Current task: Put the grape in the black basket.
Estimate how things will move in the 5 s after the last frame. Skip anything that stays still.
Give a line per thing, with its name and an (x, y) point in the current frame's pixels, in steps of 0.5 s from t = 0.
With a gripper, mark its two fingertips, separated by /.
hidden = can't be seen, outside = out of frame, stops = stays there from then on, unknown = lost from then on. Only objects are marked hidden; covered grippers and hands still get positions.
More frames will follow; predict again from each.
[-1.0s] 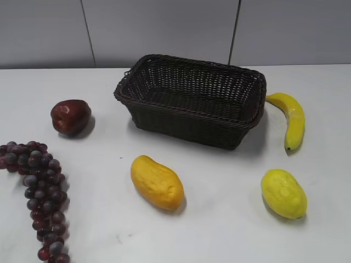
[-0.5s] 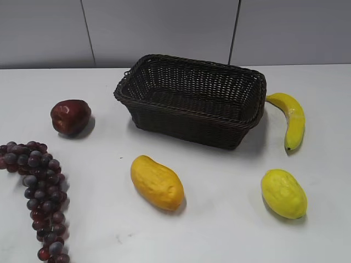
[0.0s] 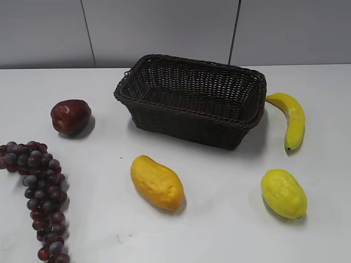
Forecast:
bunch of purple grapes: (41, 195) (41, 195) (41, 195) (41, 195) (35, 166) (16, 89) (31, 19) (124, 13) (171, 42) (184, 80) (198, 96)
robot's left gripper: outside outside outside/(15, 172) (23, 194)/(57, 187) (35, 190)/(50, 188) outside/(4, 108) outside outside (177, 3)/(186, 7) (169, 60)/(180, 65) (133, 47)/(160, 59)

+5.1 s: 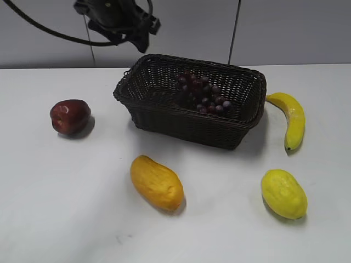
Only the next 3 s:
robot's left gripper: (121, 40)/(148, 51) (21, 40)/(52, 46) outside outside outside outside unknown

